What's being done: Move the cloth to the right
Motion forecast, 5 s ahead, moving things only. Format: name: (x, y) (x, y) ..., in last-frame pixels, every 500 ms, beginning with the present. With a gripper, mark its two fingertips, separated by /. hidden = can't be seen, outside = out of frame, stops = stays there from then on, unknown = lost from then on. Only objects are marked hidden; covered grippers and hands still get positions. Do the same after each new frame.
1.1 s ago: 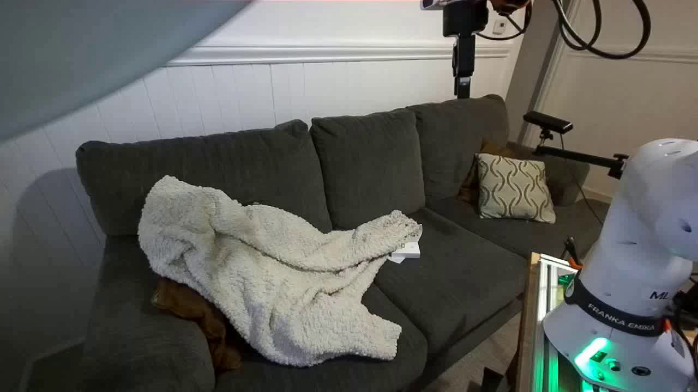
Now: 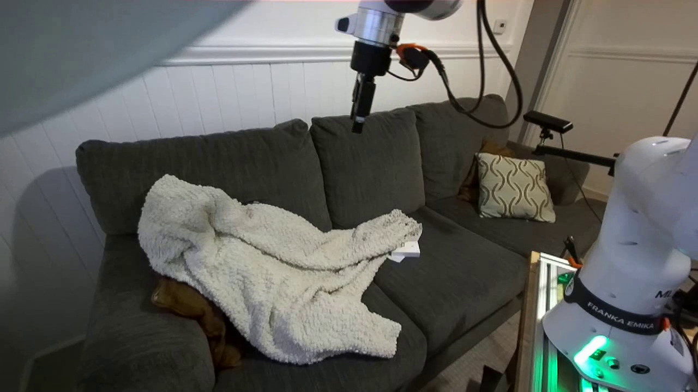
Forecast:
cream knitted blanket: (275, 272) (275, 272) (275, 272) (275, 272) (275, 272) (275, 272) (275, 272) (275, 272) (275, 272) (280, 267) (294, 259)
gripper: (356, 119)/(357, 131) (312, 153)/(316, 163) (311, 164)/(312, 174) (308, 163)/(309, 173) (281, 178)/(276, 193) (277, 195)/(268, 211) (276, 207)/(266, 222) (275, 216)/(270, 223) (280, 215)/(279, 216) (305, 198)/(305, 198) (345, 161)/(345, 161)

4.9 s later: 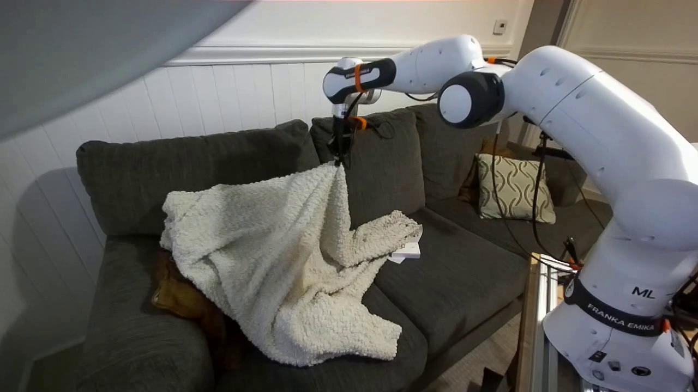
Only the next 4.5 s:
cream knitted blanket: (291, 260) (313, 255) (330, 253) (352, 258) (353, 258) (356, 258) (366, 256) (367, 267) stops
gripper: (340, 165)/(339, 165) (380, 138)/(379, 138) (406, 122)/(406, 122) (411, 124)/(410, 124) (411, 126)/(410, 126) (424, 125)/(423, 125) (438, 122)/(438, 121) (451, 116)/(450, 115) (446, 121)/(437, 114) (432, 134)/(413, 126)

